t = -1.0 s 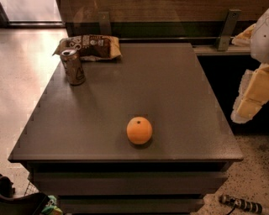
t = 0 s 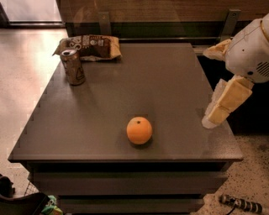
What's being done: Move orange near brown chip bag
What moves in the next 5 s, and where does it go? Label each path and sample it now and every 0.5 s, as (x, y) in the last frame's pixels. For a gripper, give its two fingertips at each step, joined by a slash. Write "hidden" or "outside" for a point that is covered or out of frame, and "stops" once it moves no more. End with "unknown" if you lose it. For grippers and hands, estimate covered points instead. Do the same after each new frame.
orange: (139, 131) (139, 131) (139, 131) (139, 131) (139, 131) (139, 132) (138, 132) (138, 133) (137, 134) (141, 110) (149, 84)
robot gripper: (204, 53)/(206, 125) (180, 72)/(181, 142) (167, 87)/(167, 155) (155, 97)/(155, 165) (145, 100)/(146, 168) (139, 107)/(140, 159) (133, 115)/(133, 151) (129, 120)/(129, 146) (128, 121)/(128, 147) (132, 98)/(132, 123) (140, 74)/(141, 96)

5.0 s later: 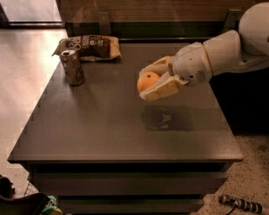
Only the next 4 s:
orange: (149, 84) (151, 60) (151, 30) (149, 14) (148, 17) (146, 27) (144, 43) (140, 51) (138, 54)
robot gripper: (140, 74)/(141, 96) (142, 51)/(142, 66) (142, 25)/(141, 33) (141, 11)/(138, 17) (140, 13)/(137, 20) (139, 23)/(136, 29) (137, 40)/(134, 45) (133, 48)/(130, 53) (132, 50)/(129, 55)

